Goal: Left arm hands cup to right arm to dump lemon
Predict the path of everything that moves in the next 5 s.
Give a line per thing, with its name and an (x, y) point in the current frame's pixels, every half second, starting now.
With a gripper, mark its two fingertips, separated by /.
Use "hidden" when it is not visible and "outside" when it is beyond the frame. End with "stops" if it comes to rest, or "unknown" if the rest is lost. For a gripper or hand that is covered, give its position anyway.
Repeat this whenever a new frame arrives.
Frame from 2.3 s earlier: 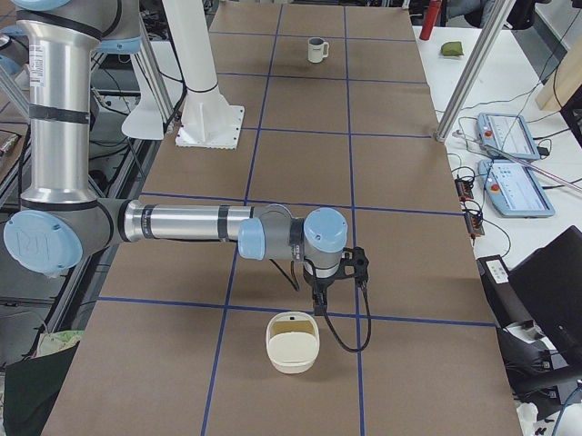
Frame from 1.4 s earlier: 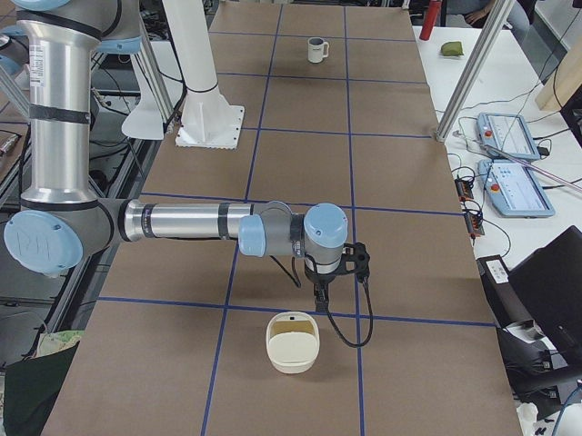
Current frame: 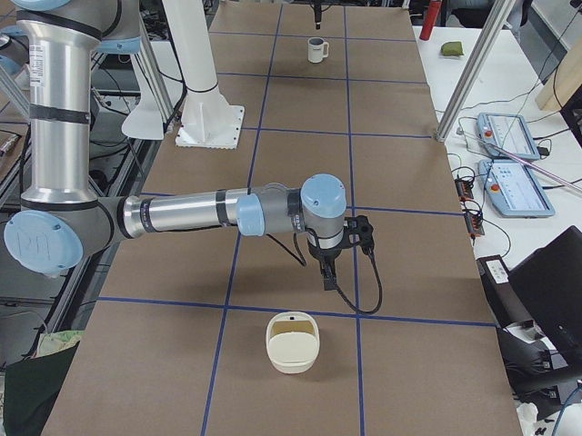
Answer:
white mug: (316, 50) (316, 50) (316, 50) (316, 50) (326, 47) (338, 44) (348, 52) (356, 67) (365, 83) (361, 98) (353, 105)
robot's left gripper: (311, 33)/(312, 39) (309, 40)/(309, 47) (309, 46)/(310, 53) (310, 50)/(310, 54) (311, 53)/(311, 53) (327, 46)/(327, 47) (344, 45)/(344, 46) (350, 59)/(351, 59) (353, 82)/(354, 83) (351, 98)/(352, 98) (343, 102)/(343, 102)
robot's right gripper: (323, 254)/(329, 285) (325, 251)/(331, 281) (325, 250)/(331, 281) (324, 246)/(330, 277) (339, 229)/(348, 259) (368, 184)/(380, 210) (376, 154)/(390, 174) (363, 128)/(377, 145) (333, 111)/(347, 123) (326, 109)/(339, 121) (327, 112)/(339, 123)

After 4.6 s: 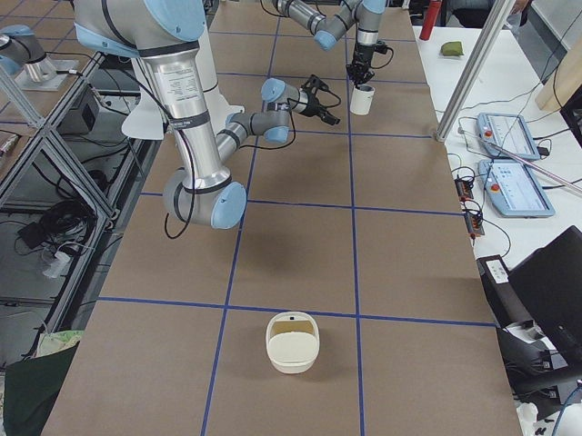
white mug: (361, 100) (352, 105) (343, 111) (337, 112) (332, 112) (334, 116) (338, 120) (343, 124) (355, 150) (343, 189) (321, 232)
robot's left gripper: (351, 98)/(351, 99) (341, 103)/(342, 103) (333, 108)/(333, 108) (325, 111)/(326, 111) (321, 110)/(321, 110) (321, 109)/(322, 109) (322, 98)/(333, 103) (341, 81)/(356, 85) (353, 66)/(367, 68) (352, 56)/(364, 57) (351, 52)/(362, 53)
robot's right gripper: (326, 110)/(339, 121) (327, 112)/(339, 123) (326, 110)/(338, 121) (326, 111)/(338, 122) (326, 111)/(338, 122) (326, 114)/(336, 124) (325, 115)/(336, 124) (337, 122)/(347, 132) (355, 148)/(364, 159) (344, 189)/(350, 205) (322, 232)/(327, 256)

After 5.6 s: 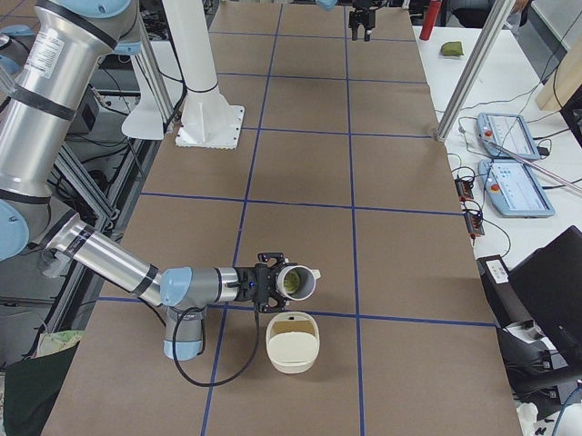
white mug: (296, 282) (295, 286) (294, 290) (293, 293) (297, 290) (300, 287) (299, 283) (296, 280) (297, 278) stops
yellow lemon: (291, 282) hidden hidden hidden hidden hidden hidden (295, 330) stops
robot's right gripper: (298, 266)/(299, 296) (290, 273)/(288, 302) (294, 273)/(288, 297) (304, 278)/(294, 294) (312, 278)/(300, 285) (314, 276)/(302, 276) (313, 277)/(301, 272) (309, 273)/(297, 267) (310, 269)/(298, 266) (309, 263)/(301, 269) (305, 255)/(302, 274)

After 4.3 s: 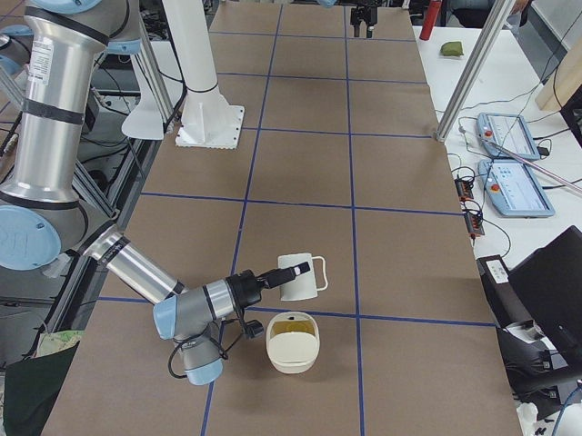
white mug: (298, 277) (299, 275) (302, 274) (308, 273) (314, 272) (350, 229) (393, 196) (414, 167) (402, 142) (388, 119) (372, 104)
robot's left gripper: (352, 46)/(363, 46) (351, 47)/(363, 47) (351, 47)/(362, 47) (351, 48)/(362, 48) (350, 49)/(361, 49) (351, 50)/(362, 50) (352, 50)/(362, 51) (352, 50)/(362, 52) (351, 51)/(361, 52) (347, 57)/(356, 58) (344, 58)/(353, 59)
robot's right gripper: (310, 265)/(300, 267) (307, 258)/(302, 272) (304, 255)/(303, 279) (304, 263)/(306, 292) (314, 254)/(319, 285) (345, 216)/(350, 247) (393, 188)/(403, 215) (409, 166)/(420, 185) (398, 139)/(408, 149) (385, 121)/(393, 128) (371, 109)/(378, 113)

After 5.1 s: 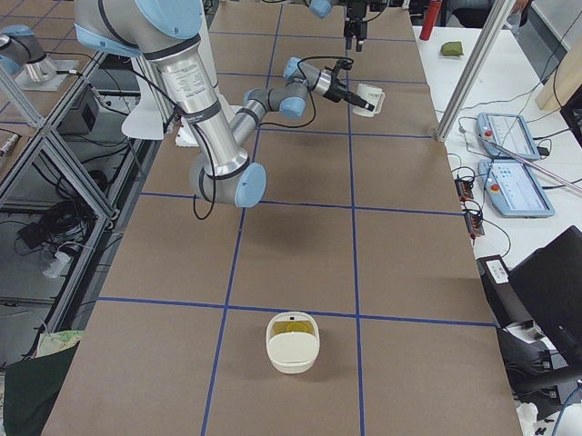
robot's left gripper: (344, 58)/(353, 59) (344, 59)/(353, 60) (345, 65)/(354, 67) (350, 72)/(359, 74) (354, 81)/(361, 82) (349, 86)/(356, 88) (348, 91)/(352, 93) stops
robot's right gripper: (367, 106)/(374, 110) (362, 101)/(369, 104) (361, 99)/(367, 102) stops

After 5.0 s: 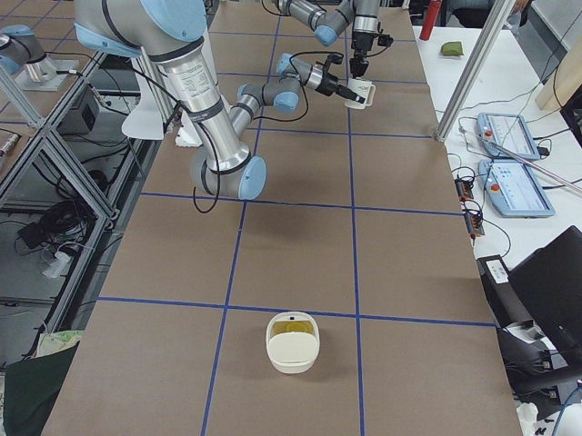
white mug: (359, 94) (374, 78) (394, 61) (402, 46) (393, 37) (375, 31) (359, 32) (343, 38) (328, 44) (321, 49) (320, 51)
robot's left gripper: (350, 94)/(350, 94) (363, 82)/(363, 82) (383, 64)/(384, 64) (393, 46)/(394, 46) (387, 39)/(387, 39) (369, 31)/(369, 32) (349, 30)/(349, 30) (330, 40)/(331, 41) (319, 47)/(319, 47) (315, 50)/(315, 50) (316, 47)/(315, 52)
robot's right gripper: (357, 98)/(364, 102) (357, 99)/(364, 102) (360, 96)/(367, 100) (385, 93)/(394, 106) (398, 94)/(404, 113) (397, 106)/(401, 128) (389, 129)/(391, 152) (364, 150)/(368, 173) (348, 170)/(353, 194) (340, 177)/(345, 202) (338, 182)/(343, 207)

